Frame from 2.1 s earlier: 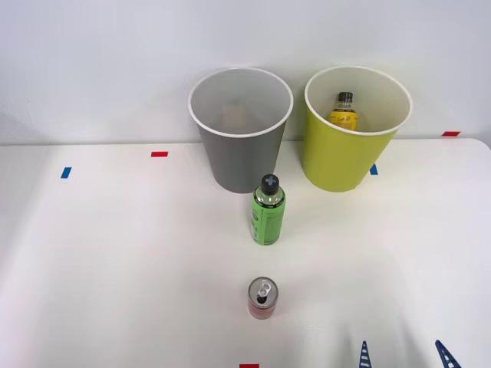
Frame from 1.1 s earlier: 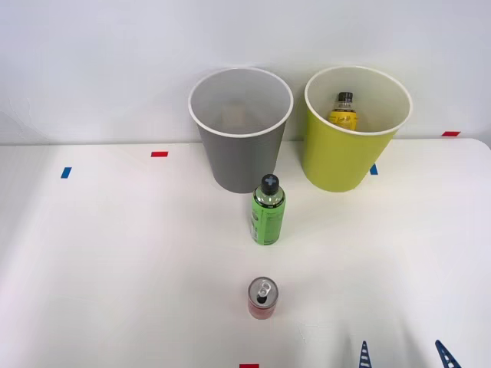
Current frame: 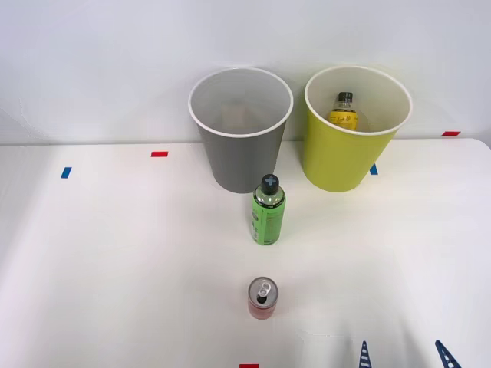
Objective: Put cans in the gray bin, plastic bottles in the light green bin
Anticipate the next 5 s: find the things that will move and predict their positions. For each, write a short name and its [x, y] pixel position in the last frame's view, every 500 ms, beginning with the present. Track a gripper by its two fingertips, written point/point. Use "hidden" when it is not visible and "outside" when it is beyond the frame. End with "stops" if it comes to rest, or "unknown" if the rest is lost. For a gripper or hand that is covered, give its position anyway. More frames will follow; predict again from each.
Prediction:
robot's right gripper: [368, 345]/[436, 345] [368, 345]/[436, 345] [358, 350]/[423, 348] [334, 358]/[394, 338] [301, 359]/[353, 325] [290, 353]/[342, 320] [279, 343]/[329, 311] [251, 318]/[297, 285] [240, 310]/[284, 276] [236, 301]/[277, 270] [255, 288]/[262, 283]

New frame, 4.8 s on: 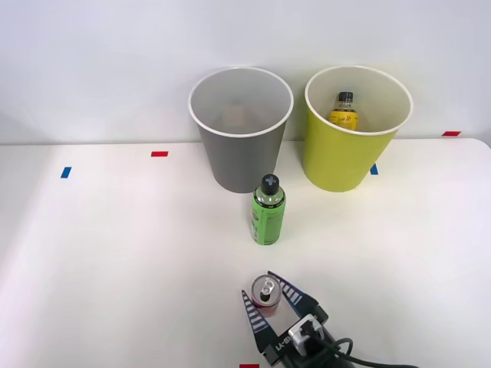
red soda can: [266, 296] [274, 297] [295, 286] [307, 245] [296, 185] [275, 116] [257, 67] [238, 53] [225, 48] hidden hidden
robot's right gripper: [247, 291]/[267, 277] [263, 286]/[264, 285] [286, 270]/[287, 269] [294, 228]/[295, 227] [280, 164]/[281, 163] [258, 92]/[259, 92] [241, 45]/[242, 44] [225, 40]/[226, 40] [213, 33]/[214, 33] [192, 40]/[228, 26] [201, 64]/[253, 39]

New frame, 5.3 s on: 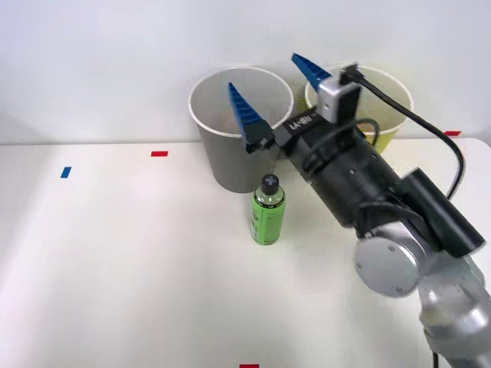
robot's right gripper: [231, 84]/[289, 57] [320, 137]/[385, 113] [373, 191]/[441, 181] [398, 230]/[468, 230] [403, 254]/[472, 258] [396, 259]/[464, 263] [380, 297]/[444, 299] [365, 325]/[431, 320] [351, 337]/[416, 324] stops

